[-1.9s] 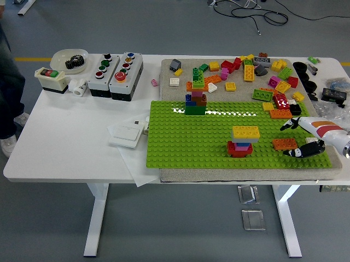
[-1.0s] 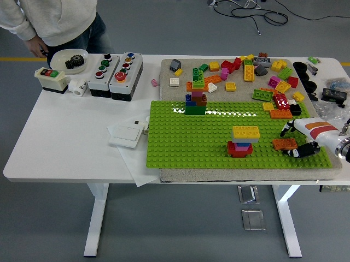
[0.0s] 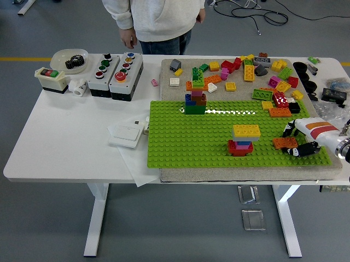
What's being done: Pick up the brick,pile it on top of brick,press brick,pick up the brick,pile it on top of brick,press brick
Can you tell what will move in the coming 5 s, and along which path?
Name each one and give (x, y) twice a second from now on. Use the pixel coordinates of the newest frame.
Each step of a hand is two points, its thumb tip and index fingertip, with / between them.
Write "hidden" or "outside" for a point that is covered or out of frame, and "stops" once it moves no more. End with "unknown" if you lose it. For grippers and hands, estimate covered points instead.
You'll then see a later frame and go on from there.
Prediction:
orange rectangular brick: (285, 143) (285, 139) (291, 123) (289, 110) (270, 110) (252, 117) (247, 124) (246, 124) (244, 127) (246, 128) (247, 128)
yellow curved brick: (249, 73) (249, 73) (249, 73) (253, 73) (249, 73) (255, 77) (249, 74) stops
white five-fingered robot hand: (283, 149)/(283, 136) (284, 145)/(284, 133) (288, 129)/(289, 116) (286, 116)/(288, 102) (268, 117)/(270, 103) (249, 124)/(250, 110) (244, 130)/(247, 117) (242, 131)/(245, 118) (241, 134)/(243, 120) (242, 135)/(244, 121) (244, 135)/(246, 121)
human hand on the left: (135, 42)/(132, 49) (167, 52)/(164, 57) (163, 54)/(154, 55) (162, 57)/(150, 55) stops
human hand on the right: (197, 20)/(201, 23) (261, 28)/(264, 31) (245, 57)/(254, 66) (247, 69)/(251, 79) (251, 69)/(253, 77) (245, 69)/(257, 76) (244, 65)/(247, 71) (242, 61)/(247, 71) stops

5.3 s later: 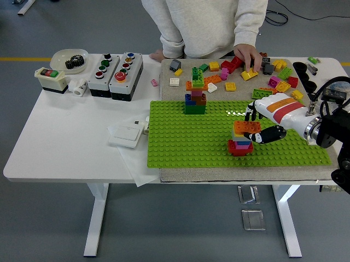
yellow curved brick: (249, 74) (255, 83) (266, 112) (268, 132) stops
white five-fingered robot hand: (244, 134)/(246, 121) (244, 135)/(246, 121) (245, 135)/(246, 120) (244, 135)/(244, 118) (246, 135)/(245, 117) (248, 134)/(248, 116) (249, 134)/(249, 114) (246, 136)/(245, 114) (242, 144)/(239, 121) (243, 148)/(240, 127) (245, 148)/(243, 130)
human hand on the right: (242, 61)/(247, 71) (254, 78)/(263, 83) (265, 94)/(277, 97) (266, 94)/(281, 97) outside outside outside (238, 39)/(239, 43) (240, 42)/(243, 48) (232, 63)/(235, 74) (227, 87)/(229, 99)

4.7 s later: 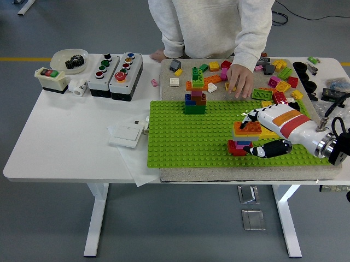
white five-fingered robot hand: (244, 148)/(241, 128) (246, 148)/(244, 130) (245, 148)/(243, 132) (244, 149)/(242, 132) (244, 143)/(243, 127) (245, 149)/(243, 132) (243, 150)/(237, 124) (244, 154)/(236, 127) (243, 156)/(236, 129) stops
human hand on the right: (227, 82)/(229, 93) (227, 91)/(229, 103) (227, 91)/(229, 103) (227, 91)/(229, 103) (227, 91)/(229, 103) (227, 91)/(229, 103) (227, 91)/(229, 103) (235, 76)/(238, 94) (264, 114)/(268, 126) (264, 111)/(270, 122) (264, 110)/(271, 121)

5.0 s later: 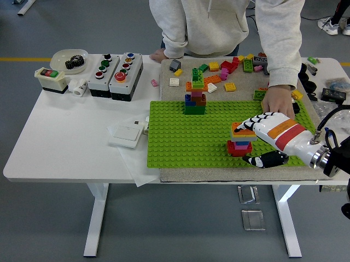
white five-fingered robot hand: (243, 158)/(235, 131) (243, 157)/(235, 129) (250, 149)/(243, 122) (254, 154)/(247, 126) (253, 156)/(245, 128) (254, 150)/(247, 122) (269, 126)/(265, 100) (293, 115)/(293, 93) (282, 122)/(281, 101) (274, 128)/(272, 107) (271, 129)/(269, 110)
human hand on the right: (264, 110)/(271, 121) (270, 109)/(277, 120) (262, 99)/(272, 109) (234, 88)/(242, 100) (231, 91)/(238, 104) (231, 91)/(238, 104) (231, 91)/(238, 104) (231, 91)/(239, 104) (231, 91)/(239, 104) (232, 88)/(240, 103) (231, 99)/(251, 111)

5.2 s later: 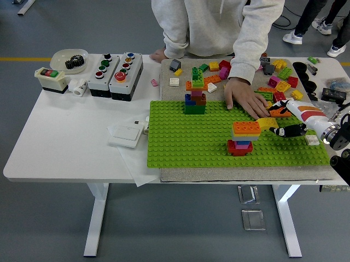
yellow curved brick: (267, 124) (269, 126) (269, 127) (270, 127) (270, 128) (272, 126) (276, 113) (278, 98) (265, 102) (257, 112) (248, 120)
white five-fingered robot hand: (270, 129)/(269, 110) (272, 130)/(270, 112) (270, 133)/(269, 115) (267, 134)/(267, 119) (268, 134)/(269, 122) (270, 131)/(271, 119) (274, 119)/(276, 106) (277, 104)/(278, 90) (264, 107)/(263, 93) (256, 117)/(255, 103) (247, 126)/(246, 111)
human hand on the right: (230, 108)/(258, 118) (233, 112)/(261, 120) (232, 106)/(257, 117) (232, 88)/(243, 104) (233, 90)/(242, 104) (229, 91)/(241, 103) (226, 91)/(241, 103) stops

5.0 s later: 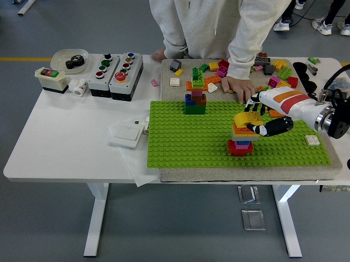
white five-fingered robot hand: (247, 126)/(246, 111) (243, 128)/(242, 114) (244, 128)/(244, 114) (245, 129)/(245, 115) (246, 129)/(246, 115) (246, 130)/(246, 116) (245, 131)/(244, 116) (245, 129)/(244, 115) (246, 128)/(243, 108) (245, 130)/(242, 105) (242, 139)/(241, 118)

